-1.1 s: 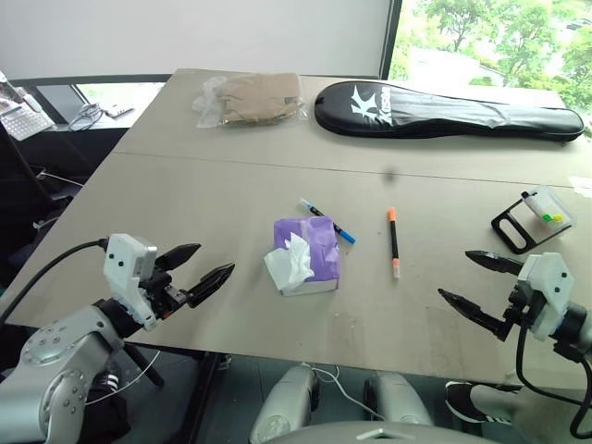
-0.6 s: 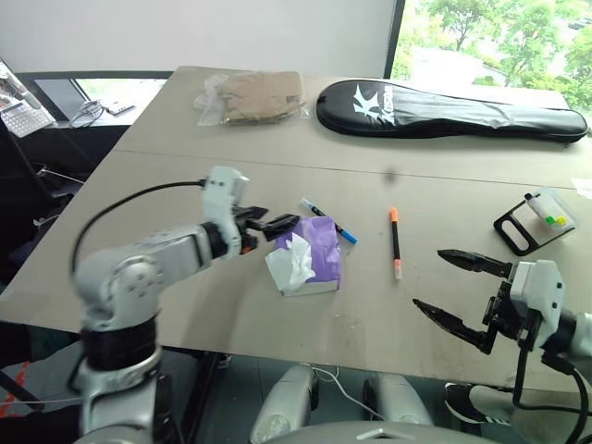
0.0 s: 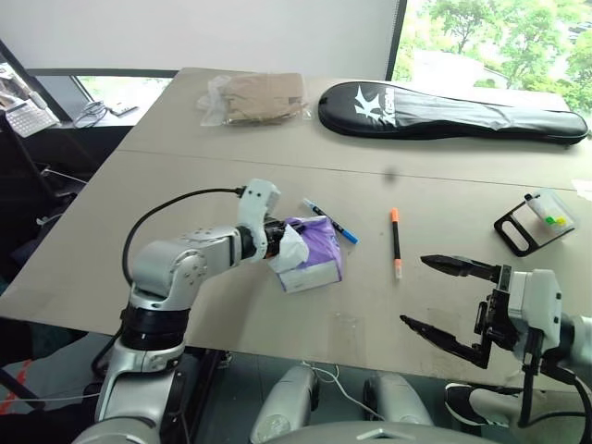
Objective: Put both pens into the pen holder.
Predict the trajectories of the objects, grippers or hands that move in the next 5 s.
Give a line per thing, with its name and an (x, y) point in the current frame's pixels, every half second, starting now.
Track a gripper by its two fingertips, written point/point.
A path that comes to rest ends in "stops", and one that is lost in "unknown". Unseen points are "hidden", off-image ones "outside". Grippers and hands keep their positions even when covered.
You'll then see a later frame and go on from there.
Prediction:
purple tissue pack: (309, 253) (180, 222) (235, 214) (189, 223) (175, 231) (170, 230) stops
black pen with orange cap: (396, 243) (396, 243) (396, 243) (402, 241) (411, 243) (425, 248) (430, 252) (432, 248) (438, 213) (491, 160) (535, 135)
left gripper: (300, 224)/(304, 228) (151, 216)/(154, 222) (225, 190)/(252, 212) (168, 205)/(187, 216) (171, 167)/(202, 176) (275, 199)/(299, 209) (297, 220)/(320, 231) (300, 228)/(322, 244) (321, 234)/(337, 268) (342, 213)/(356, 253) (352, 201)/(366, 243)
right gripper: (421, 258)/(400, 316) (407, 230)/(386, 276) (392, 235)/(379, 237) (393, 238)/(381, 241) (409, 240)/(399, 241) (427, 242)/(418, 246) (427, 244)/(419, 248) (411, 226)/(403, 232) (430, 186)/(422, 191) (495, 128)/(483, 132) (543, 101)/(528, 105)

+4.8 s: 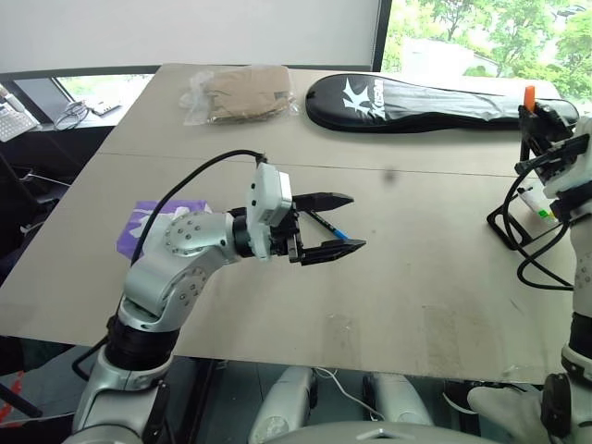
black pen with orange cap: (526, 136) (542, 142) (536, 182) (532, 211) (532, 211) (531, 211) (530, 210) (528, 209) hidden hidden hidden
black pen with blue cap: (327, 221) (327, 221) (327, 221) (327, 221) (328, 220) (335, 221) (367, 214) (399, 207) (416, 204) (432, 201) (473, 184)
left gripper: (353, 200)/(366, 242) (351, 201)/(365, 242) (340, 194)/(356, 231) (313, 183)/(334, 203) (317, 202)/(328, 215) (331, 217)/(332, 225) (361, 212)/(361, 221) (392, 206)/(390, 216) (404, 204)/(406, 218) (411, 200)/(419, 222) (407, 185)/(423, 217)
right gripper: (535, 103)/(520, 106) (554, 107)/(534, 111) (556, 135)/(516, 148) (533, 143)/(479, 171) (485, 209)/(443, 243) (450, 244)/(416, 277) (422, 226)/(398, 249) (395, 207)/(381, 220) (404, 195)/(393, 203) (425, 181)/(417, 184) (482, 156)/(467, 160)

